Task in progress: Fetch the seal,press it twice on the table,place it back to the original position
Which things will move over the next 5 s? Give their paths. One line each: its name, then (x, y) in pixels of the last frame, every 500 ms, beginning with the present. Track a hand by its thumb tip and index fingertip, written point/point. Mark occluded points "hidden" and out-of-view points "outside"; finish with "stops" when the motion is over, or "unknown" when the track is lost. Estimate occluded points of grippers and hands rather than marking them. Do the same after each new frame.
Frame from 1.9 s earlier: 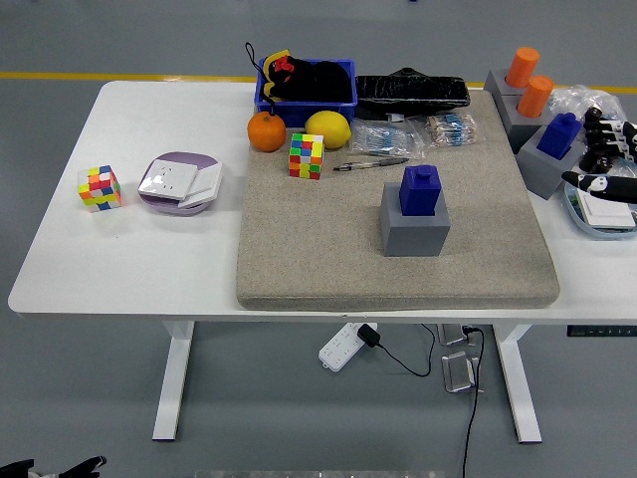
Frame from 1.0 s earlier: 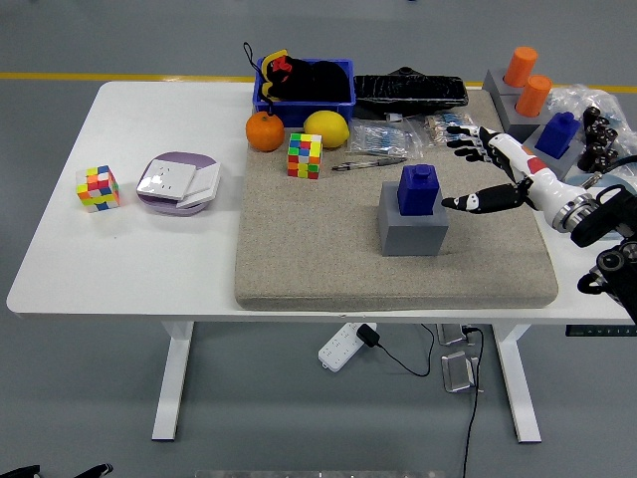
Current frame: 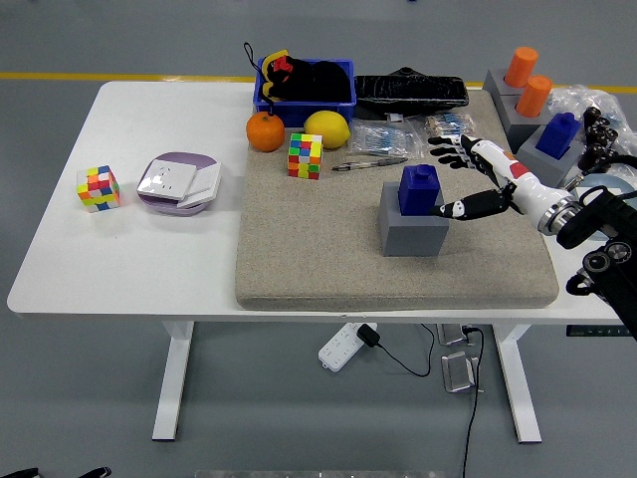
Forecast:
right robot hand: (433, 210)/(430, 140) (458, 209)/(459, 140) (484, 203)/(489, 134) (532, 188)/(547, 117) (580, 182)/(602, 111) (559, 188)/(579, 119) (515, 192)/(529, 125) (467, 200)/(472, 134) (477, 200)/(483, 133) (510, 195)/(520, 129) (495, 199)/(505, 133)

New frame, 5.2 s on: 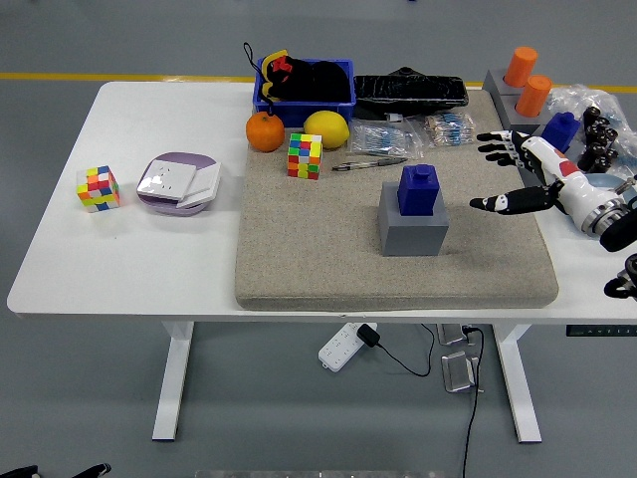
blue square seal: (419, 190) (419, 190) (419, 190) (419, 190) (419, 190) (419, 190) (419, 189) (417, 189) (419, 182) (446, 156) (500, 162)
right robot hand: (472, 202)/(478, 136) (444, 203)/(448, 139) (435, 202)/(440, 139) (422, 204)/(427, 141) (415, 205)/(419, 145) (416, 206)/(417, 152) (420, 203)/(416, 157) (417, 203)/(414, 159) (419, 195)/(416, 150) (444, 172)/(444, 123) (498, 177)/(501, 130)

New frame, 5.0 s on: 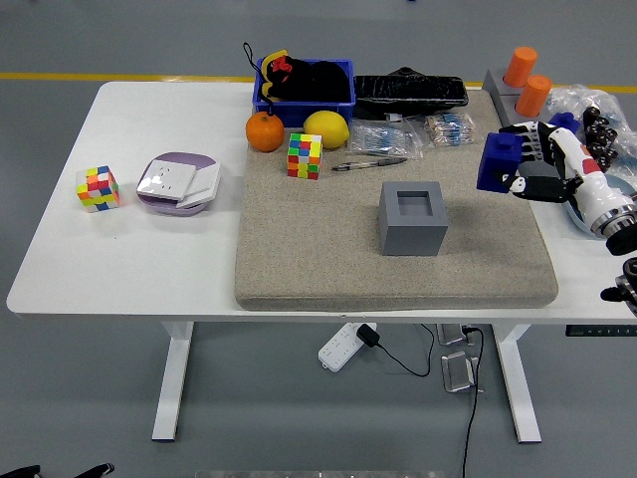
blue square seal: (500, 162) (499, 192) (484, 221) (481, 235) (481, 222) (480, 176) (448, 162) (427, 170) (421, 178) (422, 183) (421, 187)
right robot hand: (498, 177)/(501, 130) (497, 205)/(500, 162) (482, 232)/(484, 192) (479, 247)/(480, 208) (479, 238)/(482, 198) (478, 195)/(483, 150) (447, 181)/(450, 136) (428, 188)/(428, 142) (423, 195)/(419, 150) (425, 198)/(419, 155) (424, 202)/(418, 158)

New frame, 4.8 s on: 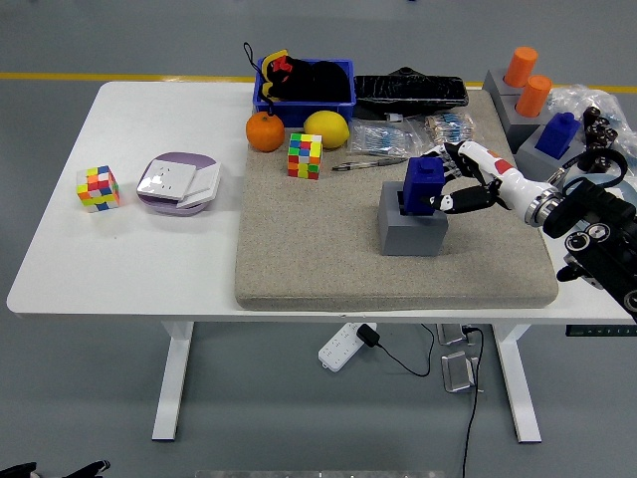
right robot hand: (426, 200)/(420, 156) (421, 205)/(416, 161) (420, 207)/(414, 163) (418, 207)/(412, 164) (418, 206)/(411, 164) (417, 211)/(407, 165) (413, 219)/(405, 164) (411, 220)/(403, 162) (404, 215)/(399, 152) (405, 208)/(405, 146) (412, 171)/(419, 129)

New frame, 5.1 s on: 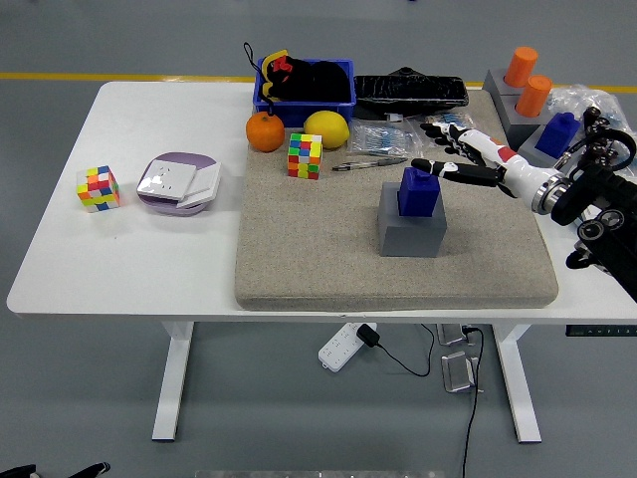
right robot hand: (413, 162)/(422, 125) (496, 125)/(508, 95) (559, 132)/(573, 102) (583, 155)/(591, 121) (570, 152)/(578, 119) (504, 161)/(500, 128) (445, 191)/(421, 154) (452, 198)/(435, 161) (509, 180)/(517, 145) (553, 197)/(576, 159) (566, 204)/(593, 170)

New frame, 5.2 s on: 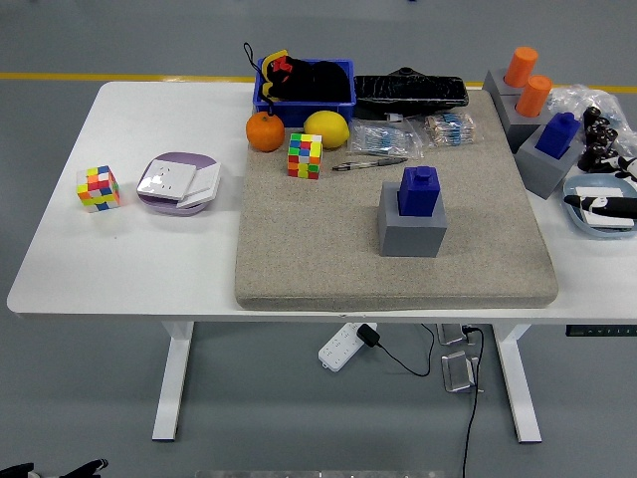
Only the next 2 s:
right robot hand: (565, 199)/(593, 167) (571, 135)/(597, 93) (574, 100)/(603, 52) (550, 166)/(574, 131) (536, 207)/(557, 179)

